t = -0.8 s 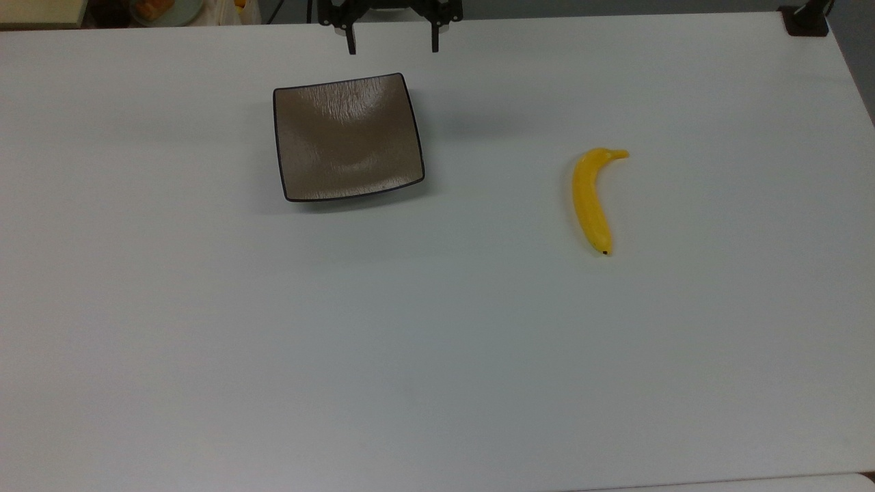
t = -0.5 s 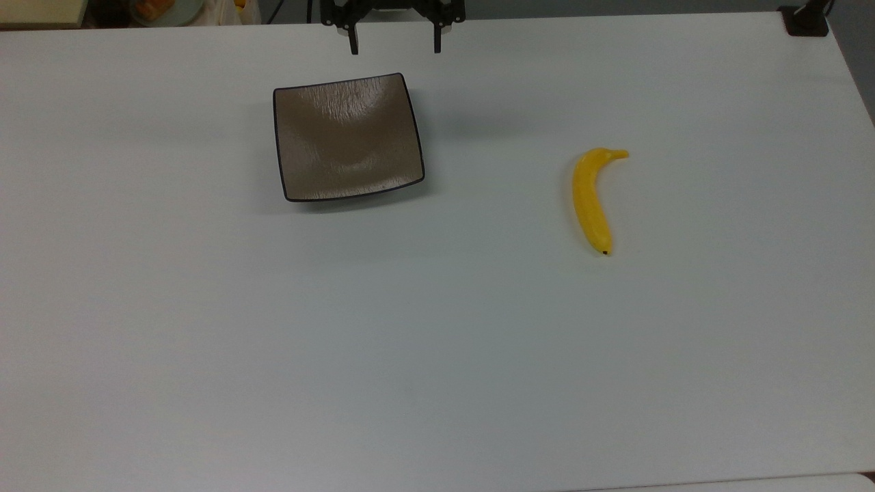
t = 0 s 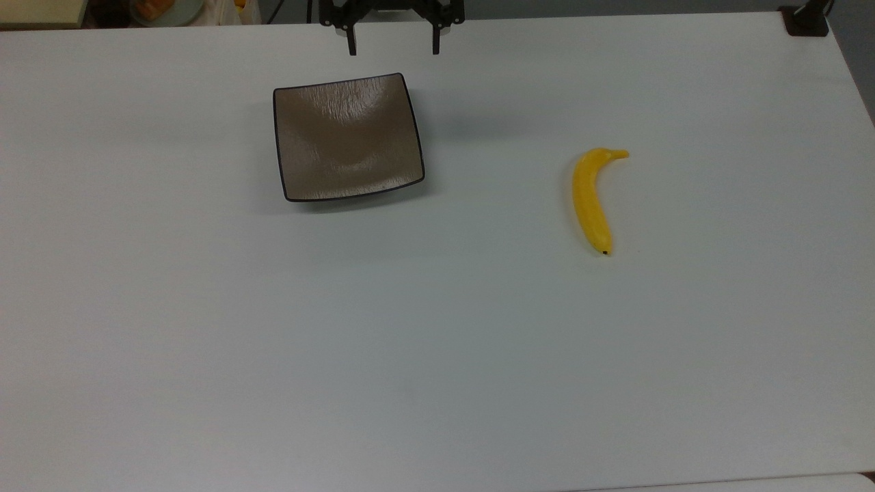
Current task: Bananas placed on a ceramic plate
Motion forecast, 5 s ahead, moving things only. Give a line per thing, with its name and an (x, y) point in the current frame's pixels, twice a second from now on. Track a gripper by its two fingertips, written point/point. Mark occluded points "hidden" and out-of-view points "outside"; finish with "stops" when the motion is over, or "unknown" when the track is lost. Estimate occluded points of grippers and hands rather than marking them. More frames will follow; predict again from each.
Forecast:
yellow banana: (592, 200) (592, 200) (592, 200) (592, 200) (592, 200) (592, 200) (592, 200) (592, 200) (593, 200) (599, 190) (602, 146)
gripper: (356, 49)/(431, 49) (353, 38)/(432, 38) (401, 22)/(482, 24) (518, 65)/(592, 65) (568, 127)/(635, 127) (566, 164)/(626, 166) (566, 190)/(623, 195) (559, 202)/(611, 206) (571, 208)/(597, 210) (578, 207)/(598, 208) (588, 164)/(610, 165)

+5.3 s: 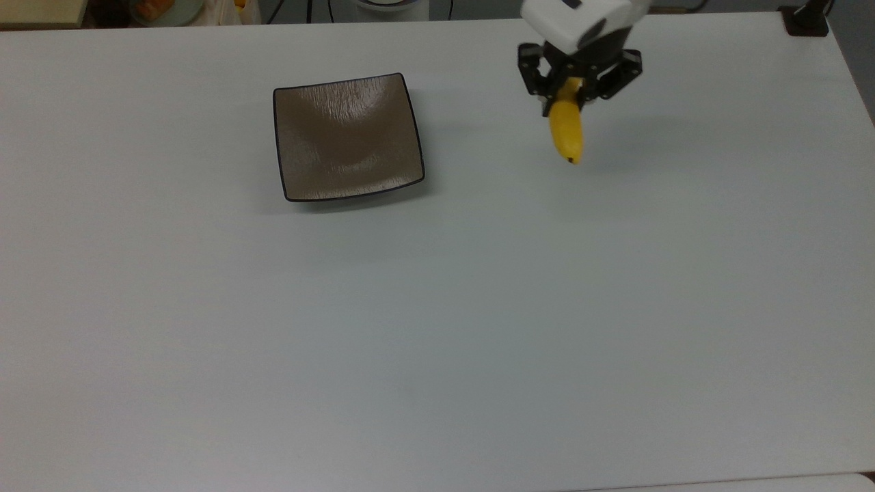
yellow banana: (576, 94) (476, 67) (395, 72) (364, 100) (351, 128) stops
gripper: (550, 113)/(575, 115) (433, 71)/(459, 76) (365, 80)/(388, 85) (341, 115)/(362, 120) (329, 138)/(348, 144) (331, 142)/(350, 148) (315, 135)/(360, 150) (300, 108)/(360, 126) (317, 26)/(390, 39) (308, 29)/(386, 26) (311, 33)/(387, 25)

